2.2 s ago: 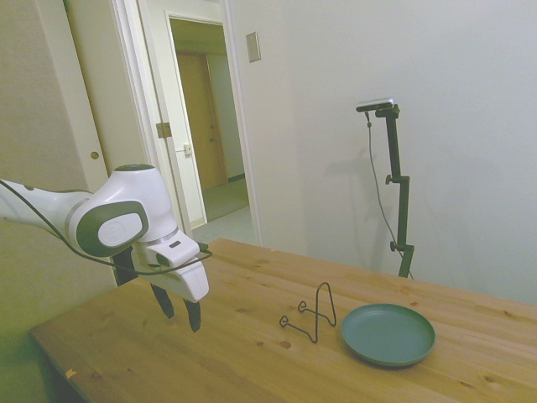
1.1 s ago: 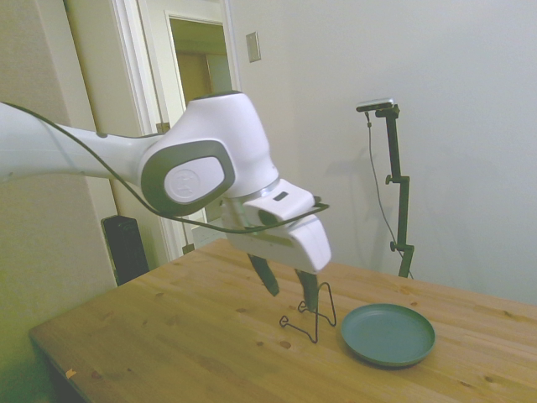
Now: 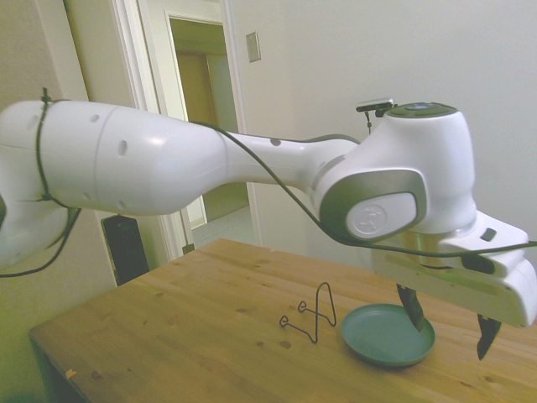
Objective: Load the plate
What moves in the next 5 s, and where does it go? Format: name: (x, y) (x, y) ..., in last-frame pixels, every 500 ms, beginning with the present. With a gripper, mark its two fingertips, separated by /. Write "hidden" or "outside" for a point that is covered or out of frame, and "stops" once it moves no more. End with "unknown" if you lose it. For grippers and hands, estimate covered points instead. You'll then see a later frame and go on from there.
teal plate: (388, 335) (388, 335) (388, 335) (388, 335) (388, 335) (388, 335) (388, 335) (388, 335) (386, 332) (383, 326) (381, 302)
gripper: (480, 353)/(424, 327) (497, 363)/(443, 336) (469, 363)/(423, 335) (463, 369)/(420, 339) (457, 373)/(416, 343) (447, 368)/(408, 339) (434, 359)/(398, 331) (432, 360)/(397, 332) (423, 358)/(406, 343) (417, 351)/(414, 348) (422, 319)/(422, 319)

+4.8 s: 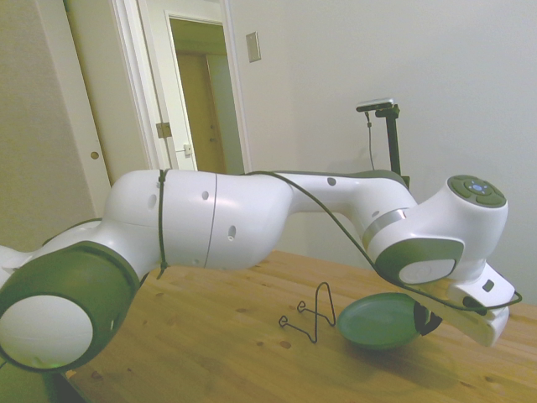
teal plate: (381, 322) (380, 273) (364, 236) (358, 238) (352, 240) (347, 242) (329, 237) (311, 233) (293, 222) (293, 228) (298, 239)
gripper: (421, 333)/(421, 333) (423, 277)/(423, 277) (405, 226)/(405, 226) (379, 231)/(379, 231) (383, 234)/(383, 234) (380, 230)/(380, 230) (355, 209)/(355, 209) (339, 212)/(339, 212) (325, 200)/(325, 200) (324, 217)/(324, 217) (339, 225)/(339, 225)

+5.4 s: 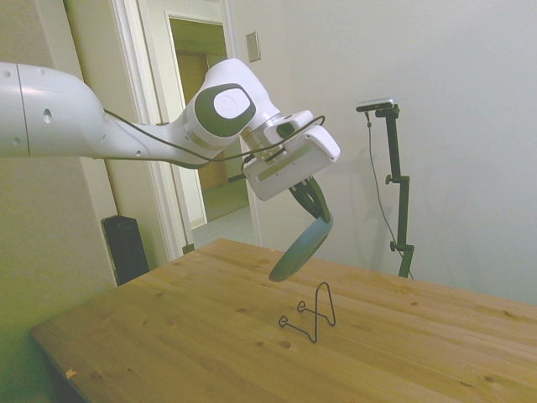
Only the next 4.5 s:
teal plate: (301, 248) (303, 255) (304, 265) (306, 270) (307, 273) (305, 282) (306, 289) stops
gripper: (326, 218)/(326, 218) (318, 218)/(318, 218) (319, 227)/(319, 227) (318, 232)/(318, 232) (316, 233)/(316, 233) (314, 243)/(314, 243) (316, 250)/(316, 250) (317, 252)/(317, 252) (317, 252)/(317, 252) (320, 234)/(313, 244)

